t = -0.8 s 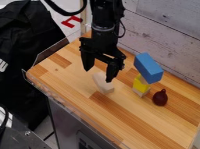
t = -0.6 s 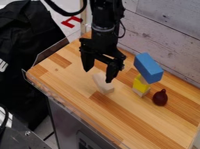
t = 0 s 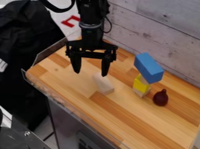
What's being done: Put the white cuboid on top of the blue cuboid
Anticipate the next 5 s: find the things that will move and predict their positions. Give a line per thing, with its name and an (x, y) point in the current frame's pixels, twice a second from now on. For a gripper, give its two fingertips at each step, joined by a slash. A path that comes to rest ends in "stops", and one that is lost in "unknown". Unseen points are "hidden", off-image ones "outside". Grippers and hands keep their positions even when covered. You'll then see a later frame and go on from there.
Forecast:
pale wooden cuboid: (103, 83) (103, 83) (103, 83) (103, 83) (102, 83) (99, 81) (95, 54) (116, 36) (133, 39) (146, 46) (153, 52)
black robot gripper: (77, 73)/(104, 76) (84, 76)/(109, 75) (90, 79)/(115, 75) (92, 86)/(115, 81) (90, 90)/(112, 85) (90, 86)/(108, 83) (86, 59)/(106, 56) (104, 41)/(128, 41) (122, 44)/(145, 45) (135, 50)/(156, 50) (143, 57)/(163, 57)

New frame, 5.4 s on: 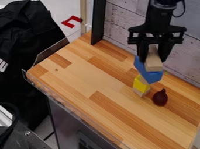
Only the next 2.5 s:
black robot gripper: (142, 62)/(162, 62) (140, 63)/(163, 63) (137, 57)/(165, 57) (105, 35)/(136, 35) (31, 53)/(54, 64) (56, 66)/(75, 79)

